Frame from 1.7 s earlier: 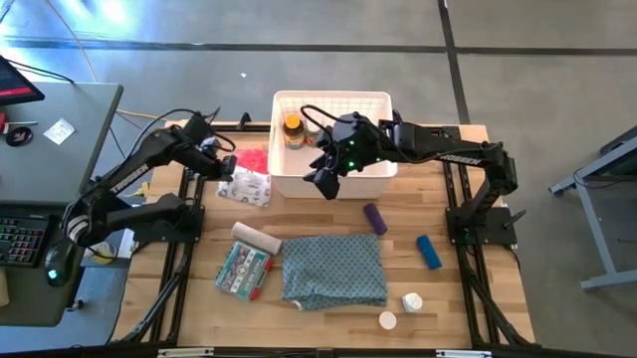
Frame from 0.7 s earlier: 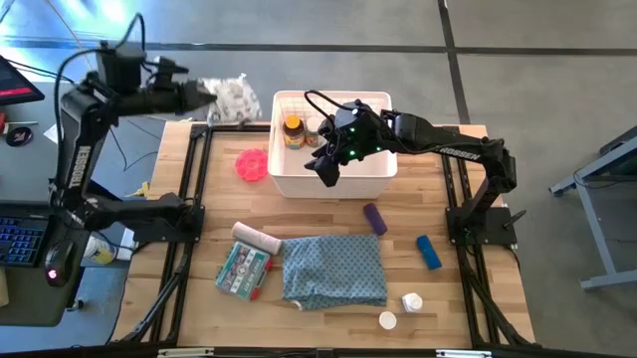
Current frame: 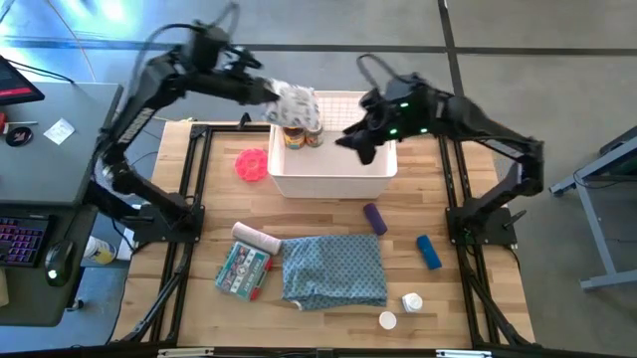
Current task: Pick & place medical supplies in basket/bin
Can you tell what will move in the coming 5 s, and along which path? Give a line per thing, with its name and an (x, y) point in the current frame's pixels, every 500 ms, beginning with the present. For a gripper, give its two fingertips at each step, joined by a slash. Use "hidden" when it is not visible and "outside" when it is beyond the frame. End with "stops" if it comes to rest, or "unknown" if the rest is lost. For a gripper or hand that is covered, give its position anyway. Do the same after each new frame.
white printed packet: (292, 105) (311, 132) (327, 154) (327, 160) (327, 165) stops
robot's left gripper: (280, 99)/(281, 99) (314, 127)/(314, 127) (324, 151)/(325, 152) (326, 164)/(326, 165) (321, 159)/(324, 163) (314, 157)/(320, 163) (311, 144)/(318, 153) (291, 114)/(299, 124) (264, 96)/(272, 107) (268, 97)/(276, 109) (270, 105)/(278, 116)
robot's right gripper: (337, 142)/(342, 133) (369, 128)/(376, 120) (368, 130)/(376, 122) (369, 133)/(377, 126) (370, 135)/(378, 128) (370, 134)/(378, 126) (371, 127)/(380, 120) (333, 131)/(341, 124) (314, 117)/(321, 113) (317, 106)/(325, 100) (325, 143)/(333, 137)

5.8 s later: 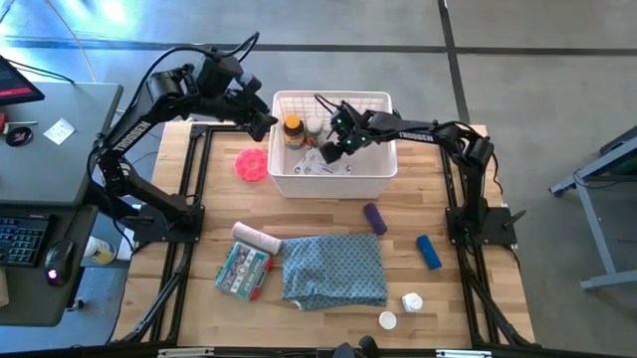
white printed packet: (322, 164) (322, 164) (322, 164) (322, 164) (322, 164) (321, 165) (318, 167) (318, 169) (318, 172) (313, 174) (301, 176)
robot's left gripper: (269, 111)/(278, 120) (298, 95)/(306, 101) (330, 126)/(330, 126) (336, 141)/(338, 143) (339, 152)/(340, 152) (328, 153)/(329, 154) (314, 165)/(315, 165) (337, 149)/(338, 150) (355, 173)/(356, 175) (339, 178)/(340, 180) (322, 179)/(323, 180)
robot's right gripper: (326, 155)/(335, 151) (333, 127)/(341, 123) (379, 125)/(387, 118) (376, 146)/(383, 137) (379, 138)/(387, 128) stops

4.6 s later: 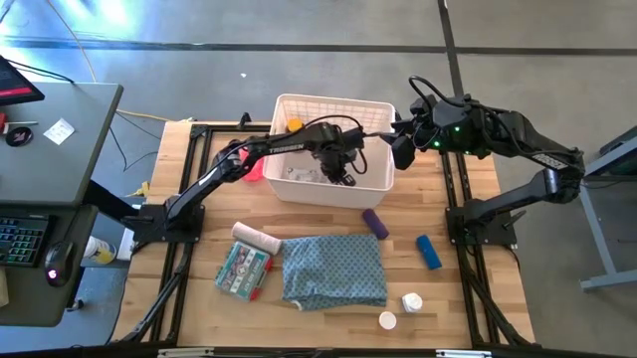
white printed packet: (313, 175) (301, 176) (300, 177) (304, 171) stops
robot's left gripper: (335, 180)/(336, 181) (320, 179)/(321, 181) (335, 164)/(337, 165) (332, 125)/(333, 126) (326, 110)/(327, 111) (333, 120)/(335, 121) (338, 129)/(340, 130) (338, 111)/(339, 112) (295, 109)/(297, 110) (266, 118)/(268, 119) (228, 137)/(239, 149)
robot's right gripper: (380, 135)/(390, 126) (381, 135)/(390, 126) (381, 135)/(390, 126) (381, 135)/(390, 127) (382, 133)/(391, 124) (382, 133)/(391, 124) (381, 136)/(390, 127) (380, 139)/(388, 129) (378, 154)/(385, 143) (369, 169)/(375, 159) (355, 155)/(362, 147)

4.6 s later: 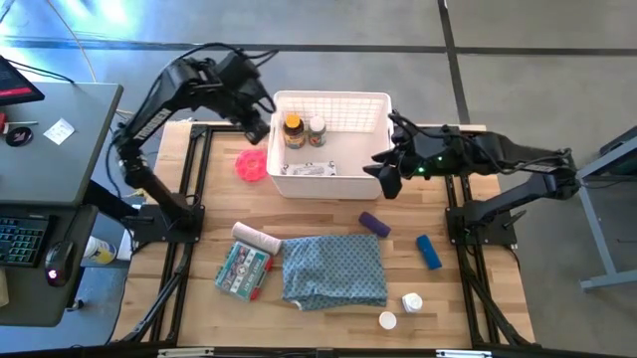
round pink pill organizer: (252, 164) (252, 164) (252, 164) (252, 164) (252, 164) (249, 166) (241, 170) (233, 173) (221, 169) (210, 153) (215, 111)
robot's left gripper: (258, 121)/(261, 124) (225, 148)/(238, 161) (230, 162)/(240, 181) (244, 160)/(251, 180) (249, 164)/(254, 184) (250, 168)/(254, 188) (247, 178)/(252, 194) (241, 182)/(247, 192) (228, 177)/(235, 187) (216, 163)/(224, 174) (217, 117)/(228, 129)
robot's right gripper: (364, 168)/(371, 159) (354, 152)/(362, 145) (354, 150)/(362, 145) (354, 150)/(362, 145) (354, 152)/(362, 147) (354, 153)/(362, 149) (354, 154)/(362, 150) (355, 151)/(363, 146) stops

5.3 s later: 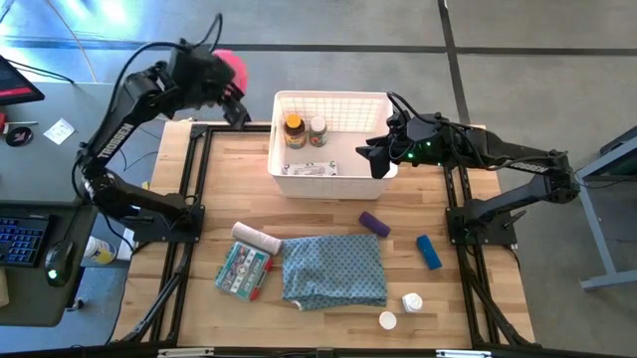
round pink pill organizer: (227, 73) (267, 70) (305, 89) (323, 116) (328, 136) (333, 145) (343, 146) (348, 153) (351, 162) stops
robot's left gripper: (233, 82)/(244, 95) (277, 81)/(287, 96) (318, 98)/(328, 112) (331, 130)/(339, 143) (328, 138)/(335, 151) (332, 150)/(338, 161) (347, 148)/(352, 158) (347, 152)/(352, 162) (340, 151)/(349, 166) (331, 121)/(340, 136) (306, 101)/(315, 114)
robot's right gripper: (357, 149)/(365, 142) (356, 151)/(364, 145) (353, 158)/(359, 153) (359, 173)/(362, 166) (365, 135)/(373, 130) (368, 124)/(377, 121) (368, 125)/(377, 122) (366, 136)/(374, 133) (366, 137)/(374, 133) (358, 113)/(365, 109) (337, 114)/(344, 107)

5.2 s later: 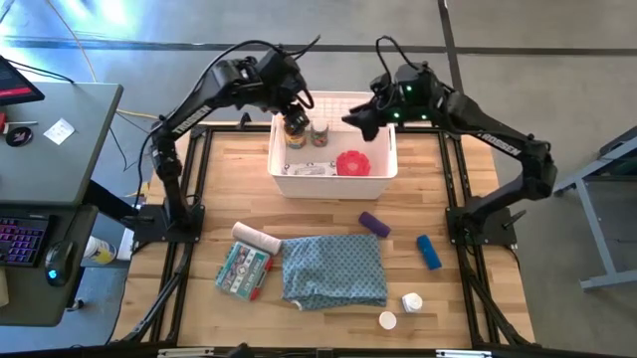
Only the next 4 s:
purple bandage roll: (374, 224) (374, 224) (374, 224) (374, 224) (373, 225) (368, 224) (349, 204) (346, 142) (354, 153)
robot's left gripper: (294, 101)/(303, 113) (277, 103)/(287, 114) (277, 129)/(287, 139) (282, 138)/(291, 151) stops
robot's right gripper: (341, 119)/(347, 112) (387, 178)/(393, 170) (385, 227)/(391, 215) (374, 230)/(383, 217) (376, 231)/(385, 217) (369, 237)/(376, 230) (347, 220)/(348, 216) (350, 142)/(353, 138) (360, 161)/(361, 156)

